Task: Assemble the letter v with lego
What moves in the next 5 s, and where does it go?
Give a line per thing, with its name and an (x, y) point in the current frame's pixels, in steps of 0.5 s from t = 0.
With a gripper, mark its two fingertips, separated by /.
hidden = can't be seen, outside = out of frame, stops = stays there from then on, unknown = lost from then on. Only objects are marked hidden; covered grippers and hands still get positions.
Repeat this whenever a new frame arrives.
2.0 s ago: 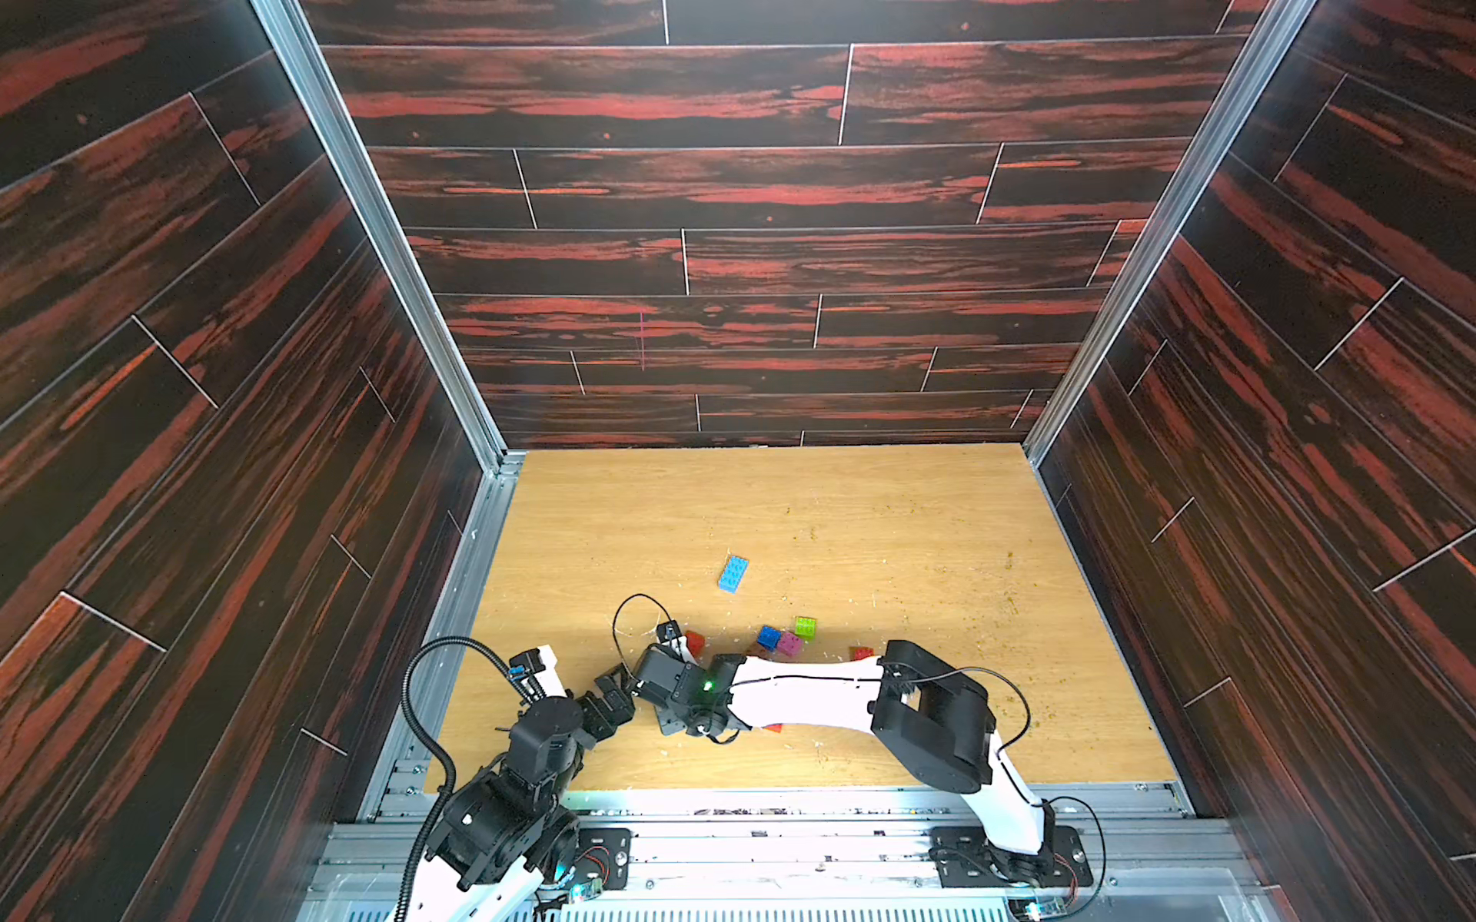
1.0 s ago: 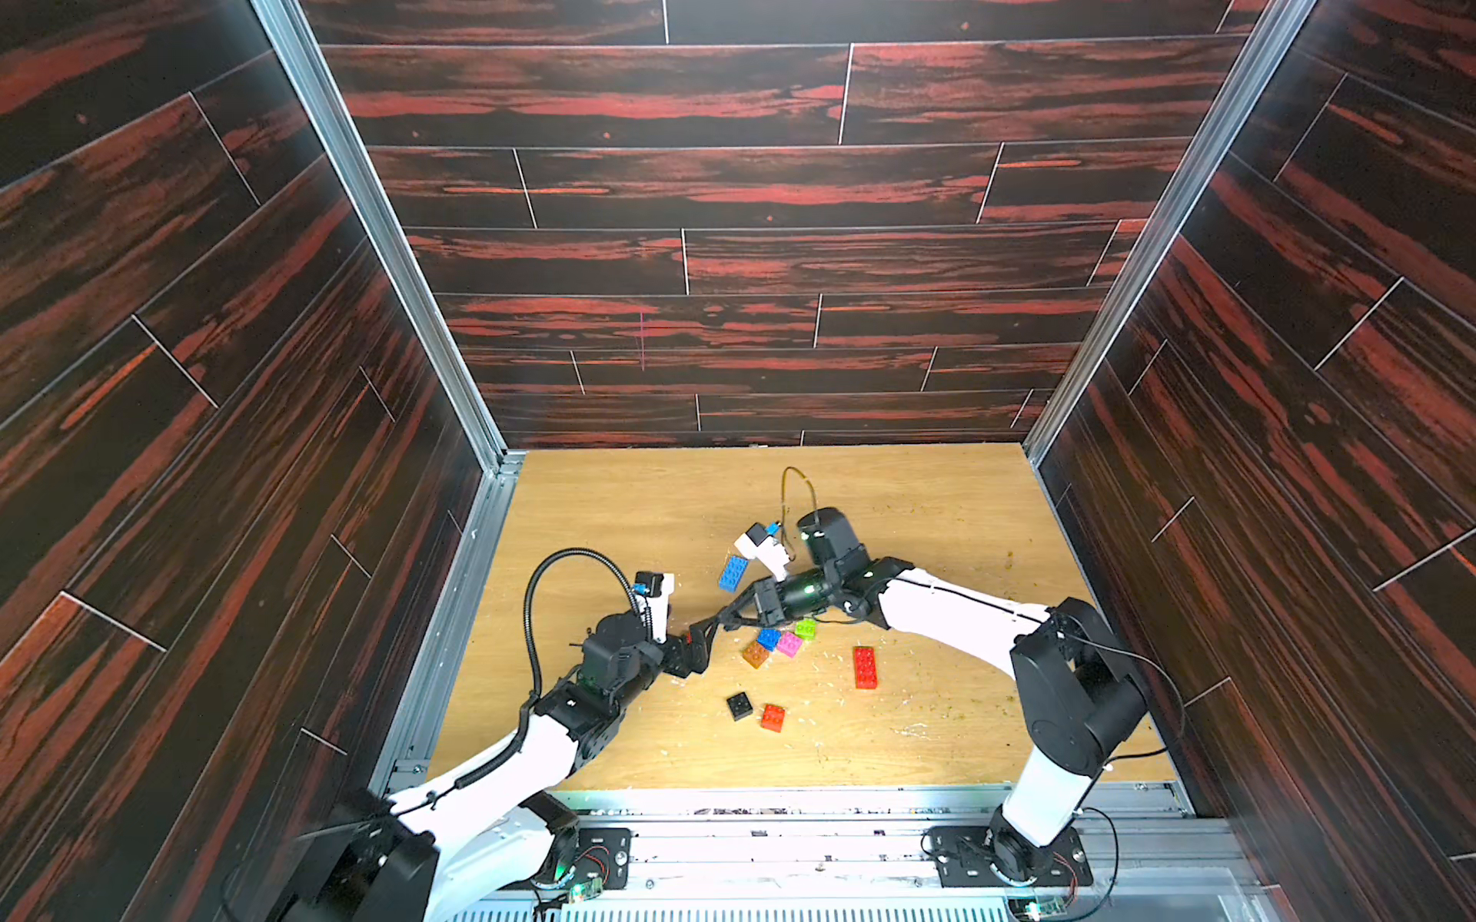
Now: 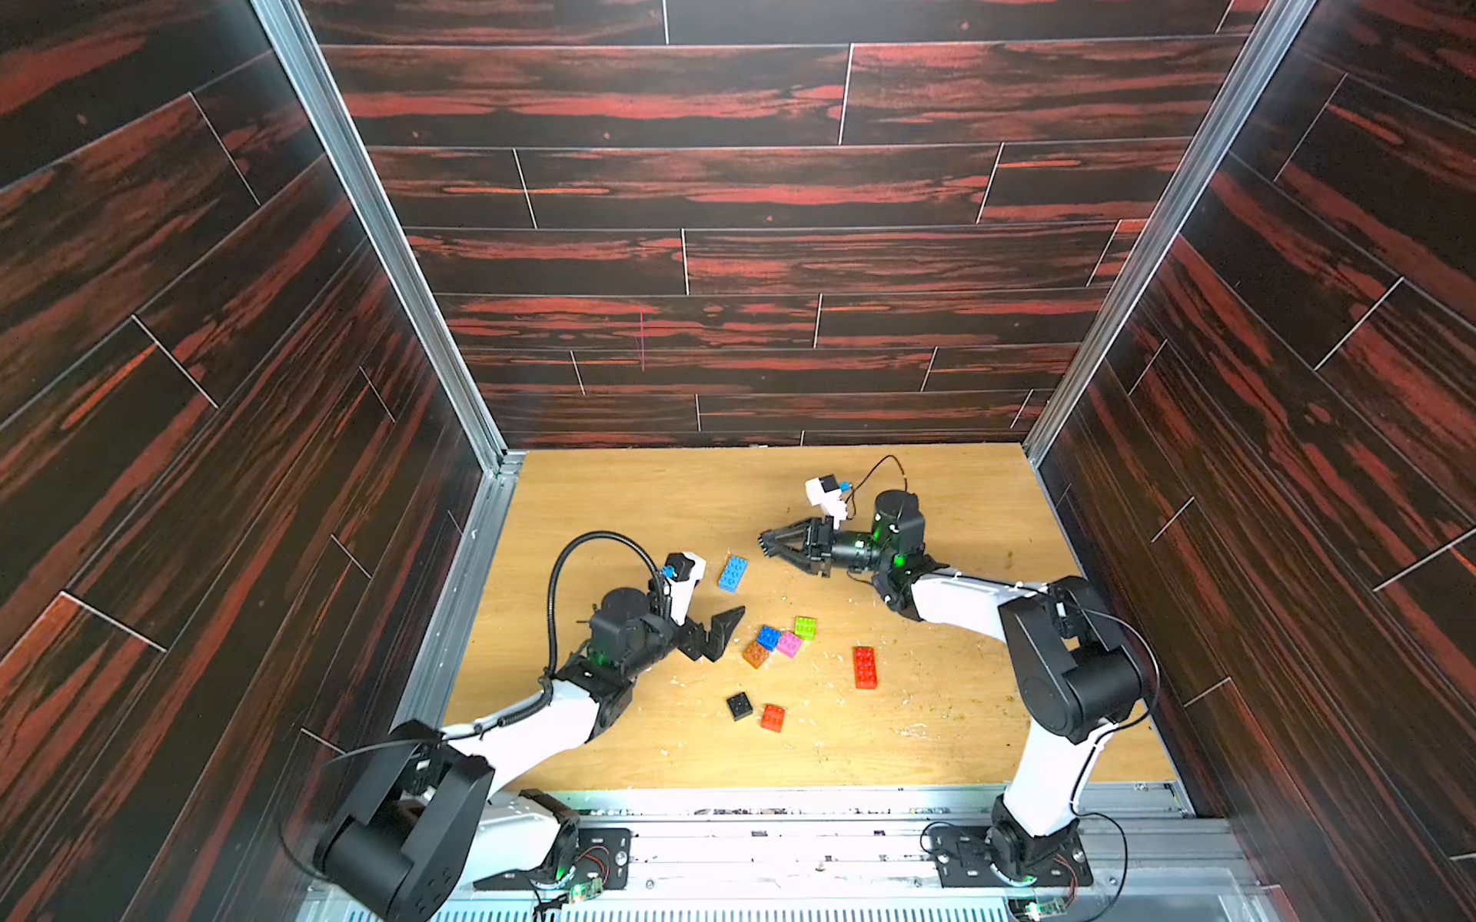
small black lego brick: (768, 542) (766, 556) (768, 563) (766, 568) (764, 573) (762, 575) (759, 576) (756, 576) hidden hidden hidden
left gripper: (745, 609)/(703, 618) (773, 592)/(736, 590) (778, 587)/(747, 577) (779, 584)/(751, 567) (778, 583)/(754, 565) (773, 583)/(754, 566) (768, 582)/(753, 567) (750, 582)/(737, 570) (706, 618)/(691, 611) (684, 647)/(664, 642) (685, 625)/(666, 621)
right gripper: (768, 551)/(761, 535) (766, 565)/(759, 549) (766, 572)/(761, 556) (764, 578)/(759, 561) (761, 582)/(759, 566) (760, 584)/(757, 568) (761, 589)/(757, 563) (779, 583)/(769, 549) (799, 584)/(782, 565) (792, 615)/(774, 597) (792, 626)/(773, 607)

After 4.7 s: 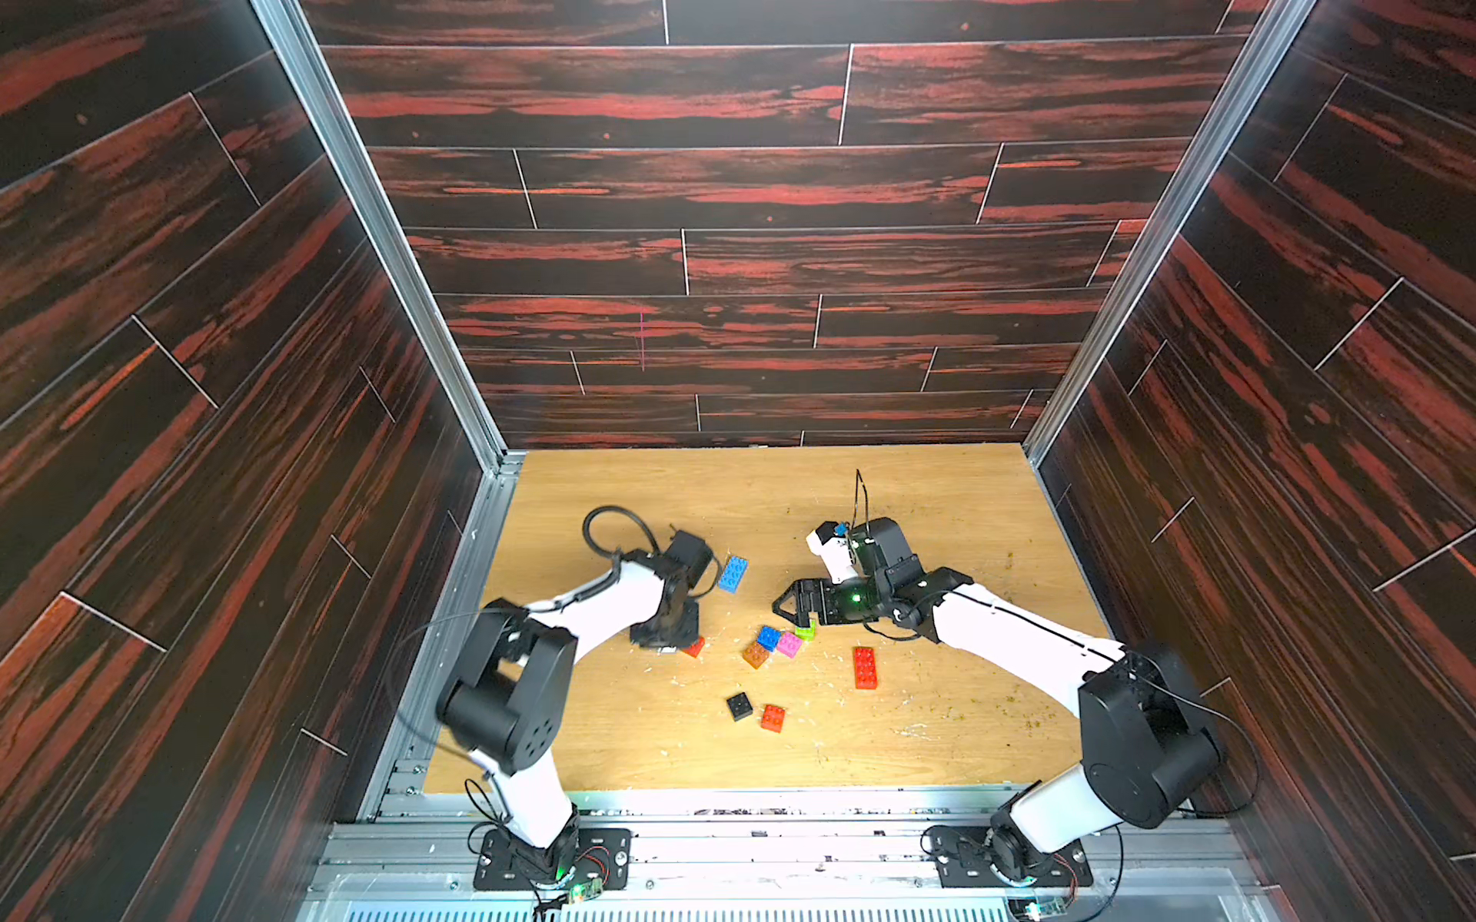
left gripper: (683, 643)/(662, 638) (687, 613)/(669, 609) (685, 613)/(667, 609) (685, 615)/(667, 611) (685, 621)/(667, 616) (683, 626)/(665, 622) (678, 647)/(660, 642) (687, 663)/(669, 658) (689, 667)/(670, 662) (695, 660)/(677, 656) (699, 655)/(680, 650)
right gripper: (789, 622)/(770, 604) (793, 629)/(775, 609) (793, 629)/(775, 609) (790, 631)/(771, 610) (788, 635)/(768, 614) (787, 641)/(766, 620) (786, 656)/(764, 633) (774, 683)/(749, 657) stops

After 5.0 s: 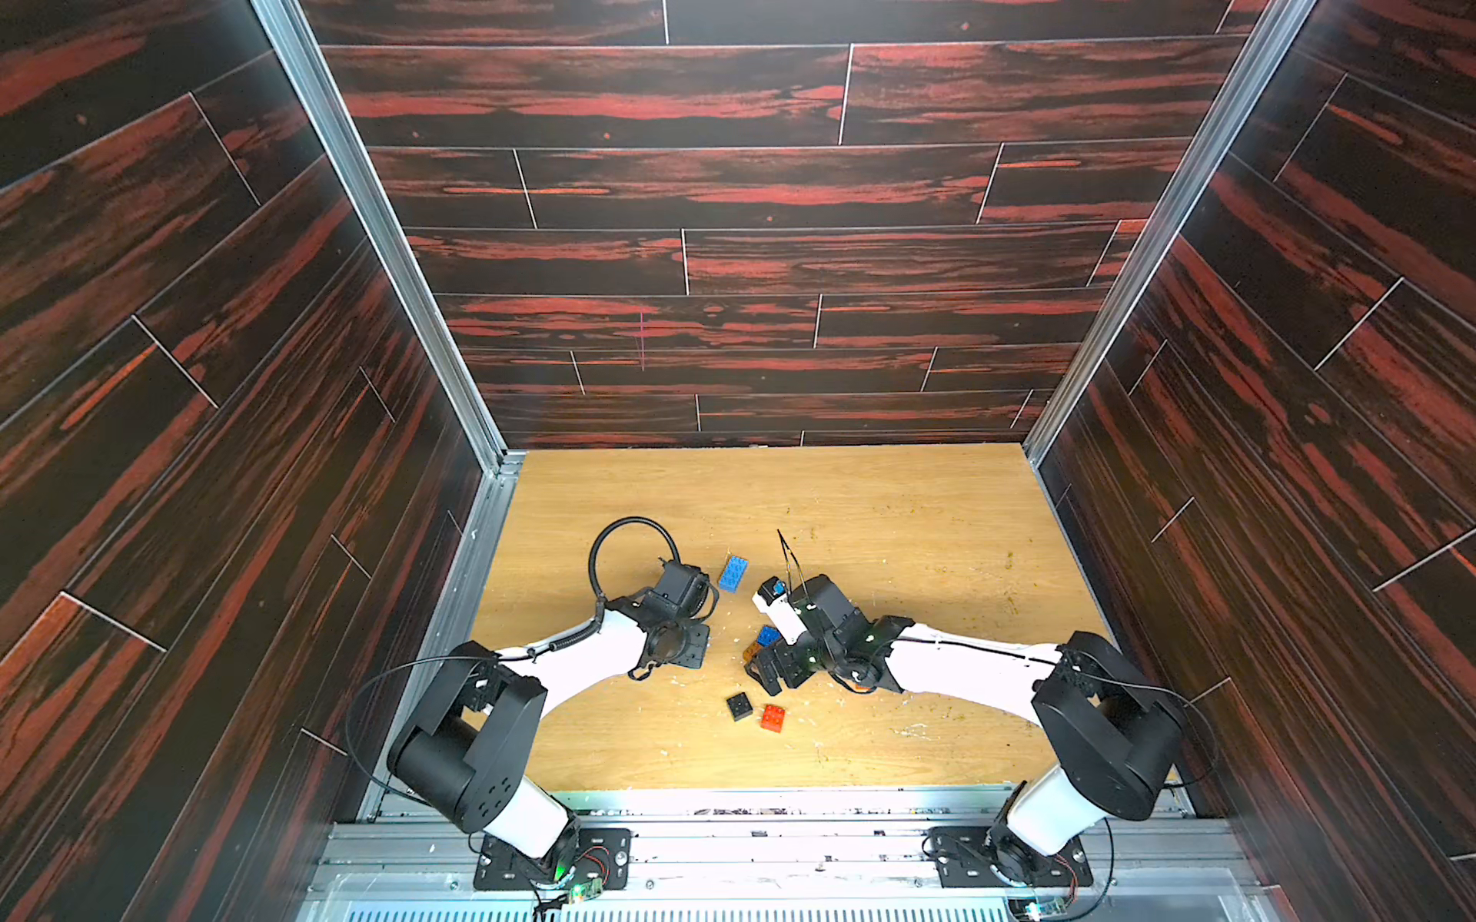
left gripper: (699, 655)/(680, 650) (701, 655)/(683, 650) (701, 657)/(683, 652) (724, 638)/(706, 634) (724, 638)/(706, 634) (729, 643)/(710, 637) (732, 647)/(714, 640) stops

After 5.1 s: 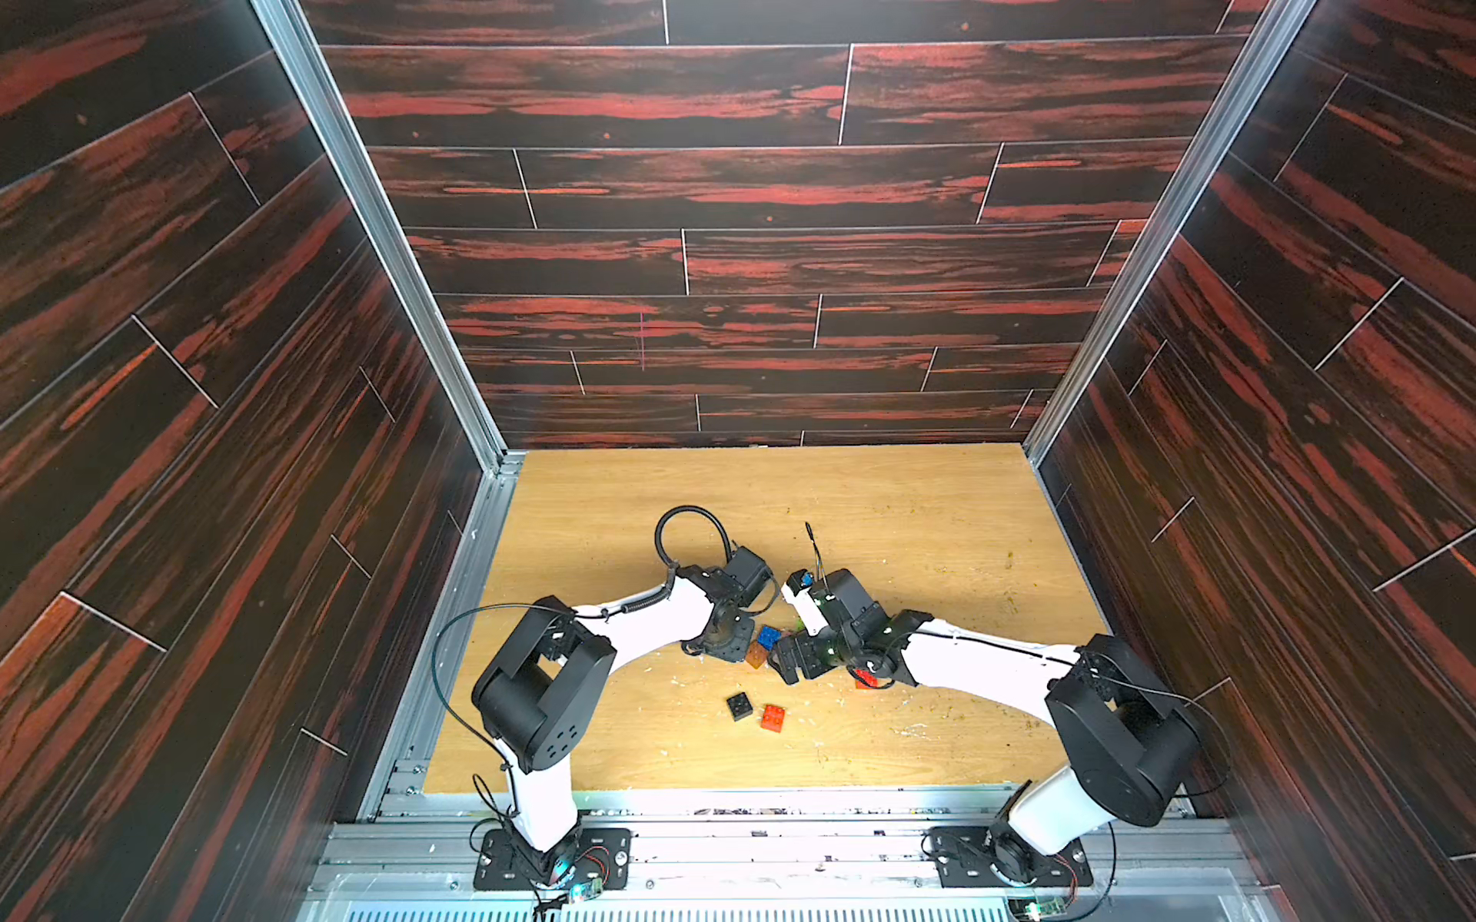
left gripper: (740, 655)/(722, 648) (740, 655)/(722, 648) (739, 657)/(721, 650) (738, 662)/(720, 655) (738, 664)/(720, 657) (738, 662)/(720, 655) (738, 663)/(720, 656) (738, 664)/(720, 657) (729, 613)/(710, 606) (728, 590)/(709, 583) (733, 595)/(715, 588)

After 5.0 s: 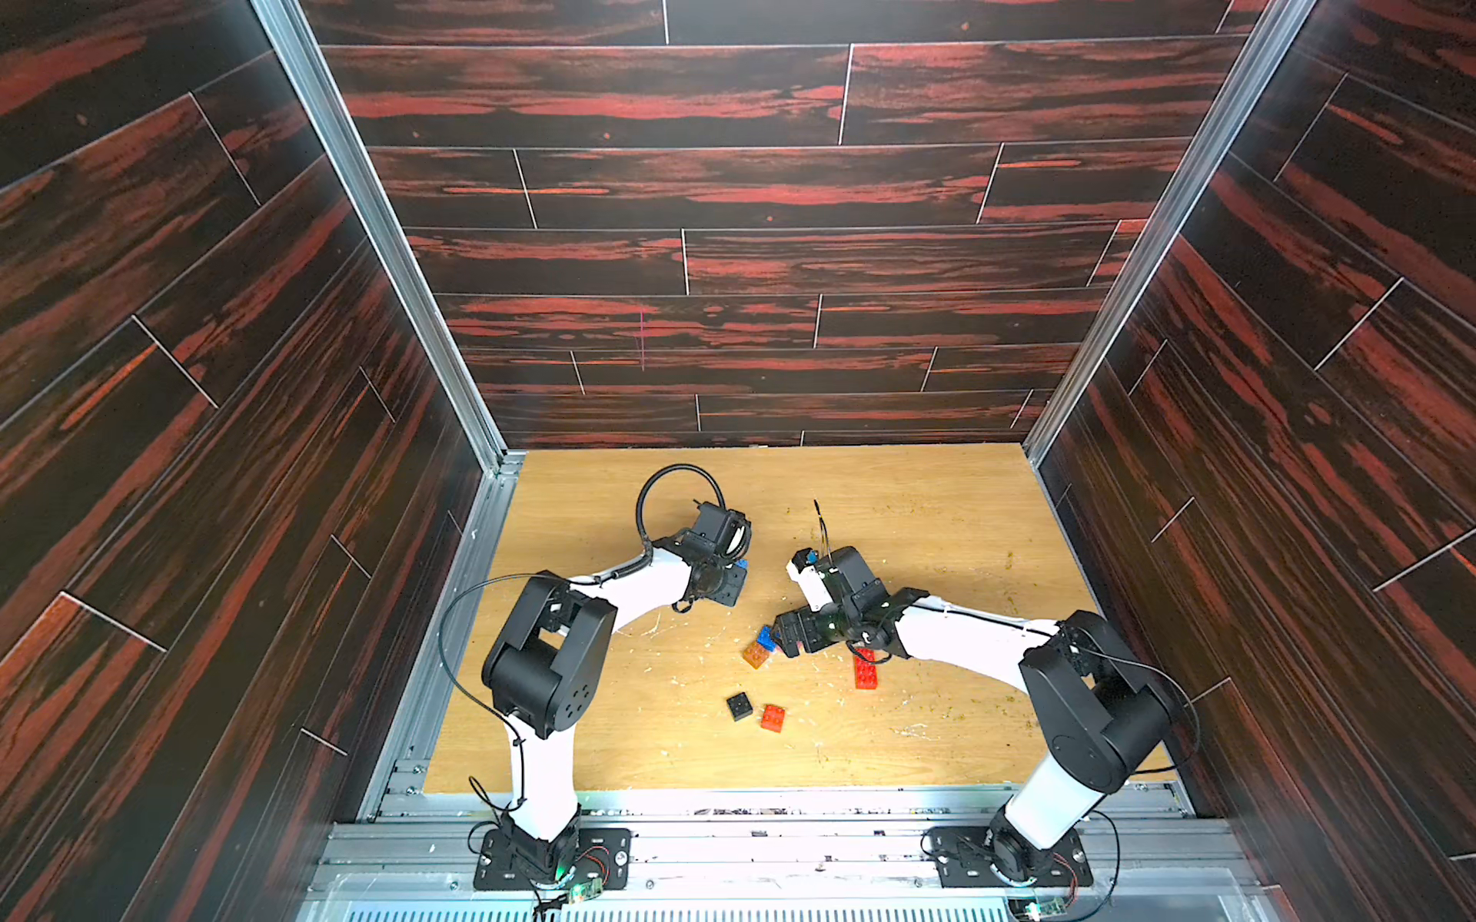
left gripper: (733, 595)/(715, 588) (733, 597)/(715, 590) (731, 601)/(713, 594) (729, 606)/(711, 599) (730, 607)/(712, 600) (724, 608)/(705, 602) (712, 596)/(689, 590) (699, 584)/(673, 579) (692, 598)/(668, 589) (689, 630)/(669, 614) (685, 662)/(671, 638)
right gripper: (791, 655)/(773, 627) (791, 655)/(773, 627) (791, 659)/(773, 631) (791, 660)/(773, 632) (791, 662)/(773, 634) (791, 663)/(772, 636) (792, 671)/(772, 645) (793, 679)/(771, 653) (791, 699)/(767, 673) (786, 726)/(762, 699) (782, 754)/(756, 726)

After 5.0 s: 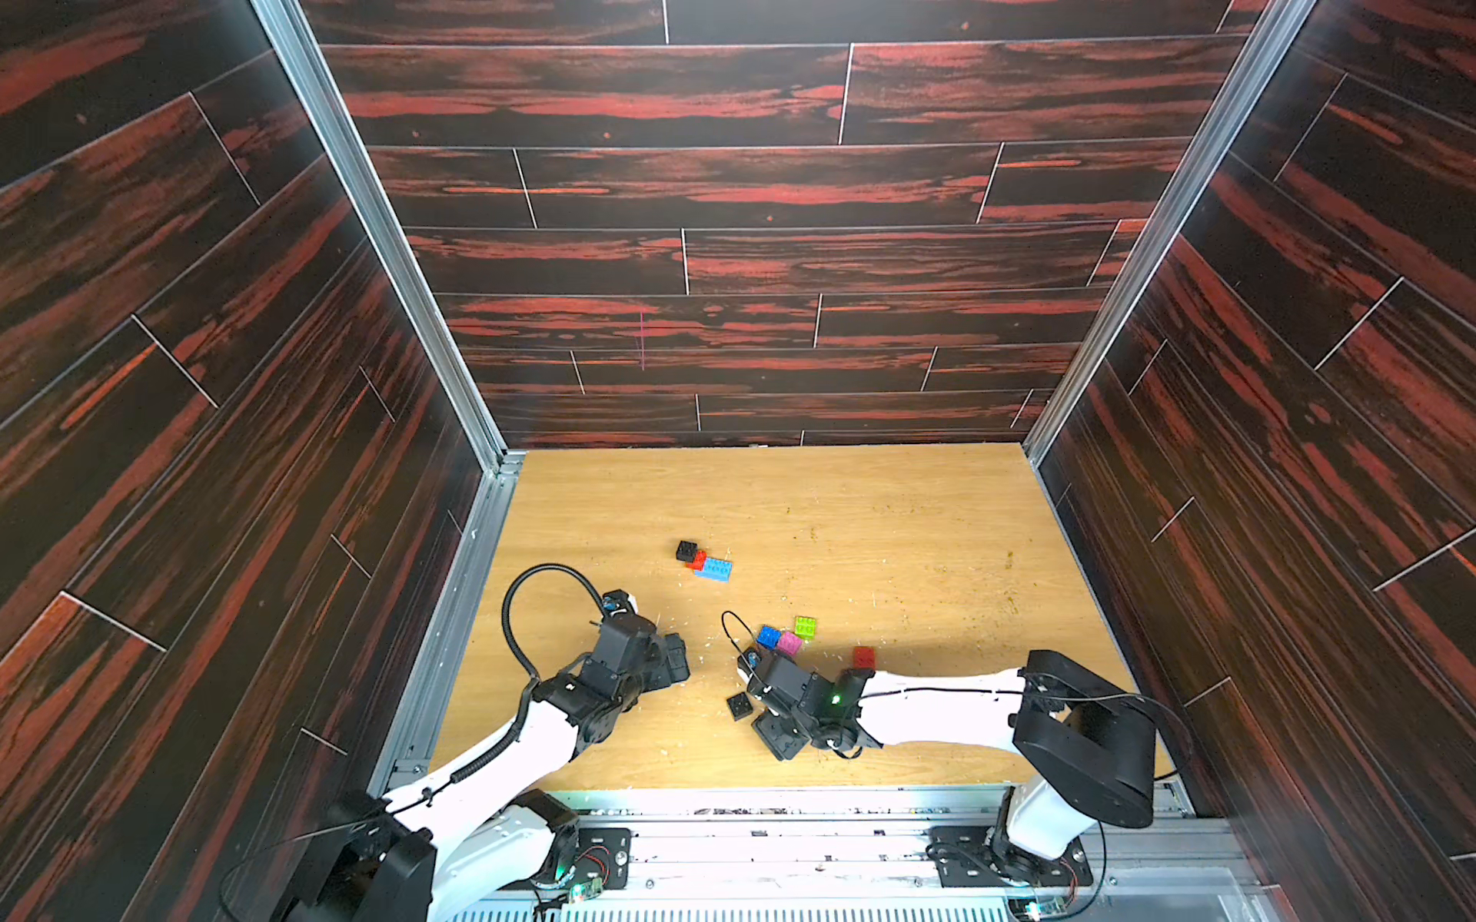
left gripper: (685, 662)/(671, 638) (684, 664)/(670, 640) (683, 667)/(669, 642) (685, 668)/(669, 645) (685, 672)/(671, 646) (685, 675)/(671, 648) (685, 676)/(671, 648) (687, 680)/(673, 654) (691, 681)/(674, 664) (699, 681)/(673, 674) (706, 682)/(676, 678)

